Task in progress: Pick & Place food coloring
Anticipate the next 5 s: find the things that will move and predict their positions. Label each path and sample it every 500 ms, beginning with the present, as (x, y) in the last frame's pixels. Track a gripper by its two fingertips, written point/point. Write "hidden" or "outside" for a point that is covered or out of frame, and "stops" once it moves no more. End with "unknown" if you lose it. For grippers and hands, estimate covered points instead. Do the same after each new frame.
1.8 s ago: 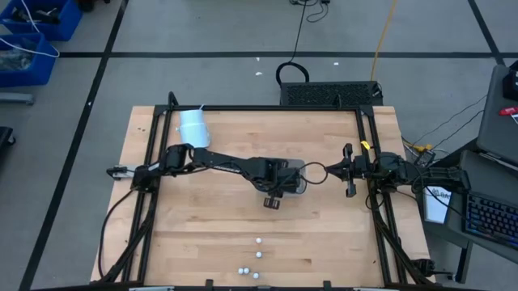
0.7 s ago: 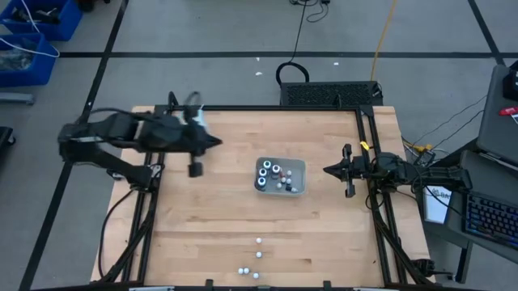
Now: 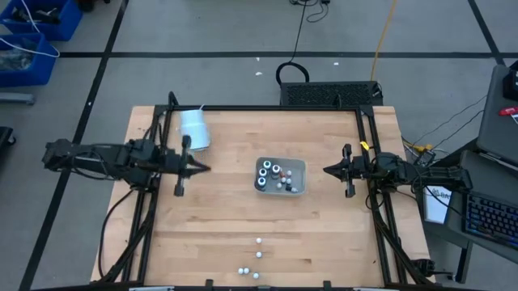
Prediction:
robot's right gripper: (323, 170)/(323, 170) (323, 170)/(323, 170) (323, 170)/(323, 170) (322, 170)/(322, 170) (321, 164)/(321, 164) (301, 172)/(301, 172) (264, 189)/(264, 189) (245, 209)/(245, 209) (249, 234)/(248, 234) (253, 243)/(247, 237) (259, 245)/(251, 239)

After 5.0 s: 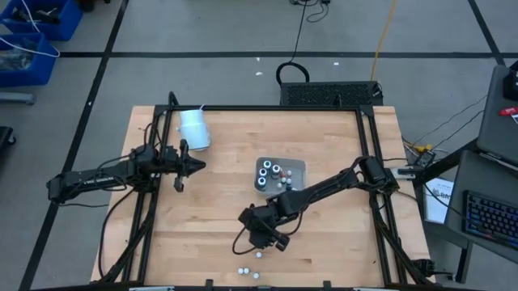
robot's right gripper: (259, 245)/(251, 239) (261, 245)/(254, 240) (261, 245)/(254, 240) (258, 245)/(255, 242) (256, 240)/(253, 238) (267, 212)/(265, 208) (277, 200)/(275, 195) (281, 188)/(281, 183) (290, 176)/(290, 172) (301, 165)/(302, 162) (293, 165)/(294, 162)

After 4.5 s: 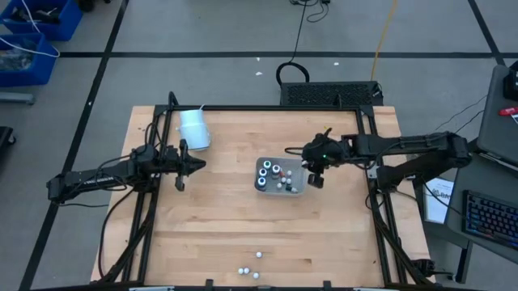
robot's right gripper: (301, 165)/(302, 162) (293, 165)/(294, 162) (290, 171)/(291, 168) (291, 173)/(292, 170) (292, 175)/(293, 172) (292, 175)/(293, 172) (293, 175)/(294, 171) (293, 176)/(295, 170) (294, 174)/(296, 167) (294, 158)/(294, 157) (299, 156)/(299, 156)

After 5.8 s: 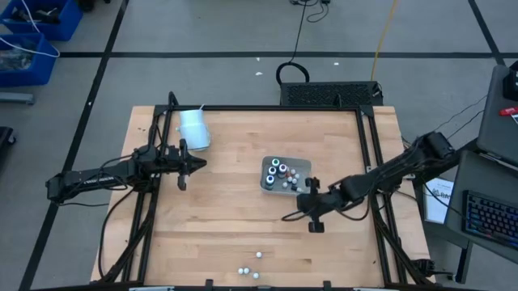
robot's right gripper: (298, 209)/(298, 209) (302, 196)/(302, 196) (304, 193)/(304, 193) (307, 168)/(307, 168) (307, 148)/(307, 148) (304, 150)/(304, 150) (302, 154)/(302, 154) (303, 150)/(303, 150) (314, 164)/(314, 164) (327, 169)/(327, 169) (327, 173)/(327, 173)

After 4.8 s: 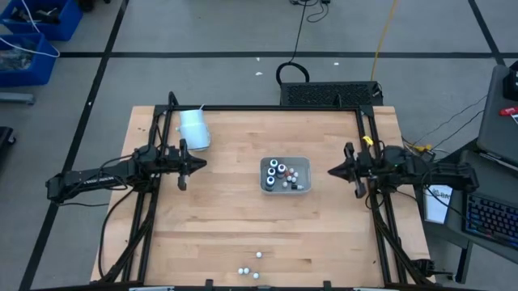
robot's left gripper: (208, 162)/(208, 164) (207, 166)/(207, 168) (209, 168)/(209, 171) (249, 198)/(249, 200) (269, 236)/(267, 238) (265, 249)/(261, 254) (269, 250)/(257, 261) (267, 254)/(257, 264) (263, 251)/(255, 259) (263, 252)/(256, 259) (262, 253)/(259, 256)

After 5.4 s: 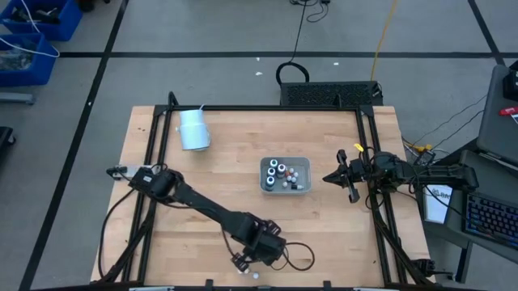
white-capped food coloring bottle: hidden hidden (231, 186) (223, 172) (227, 162) (259, 164) (291, 168) (300, 167) (303, 171) hidden hidden
robot's left gripper: (264, 251)/(261, 254) (258, 220)/(256, 224) (230, 182)/(229, 186) (225, 172)/(225, 177) (231, 159)/(231, 163) (262, 158)/(262, 163) (294, 165)/(294, 169) (302, 163)/(301, 167) (304, 169)/(303, 173) (302, 180)/(301, 184) (301, 179)/(300, 183)

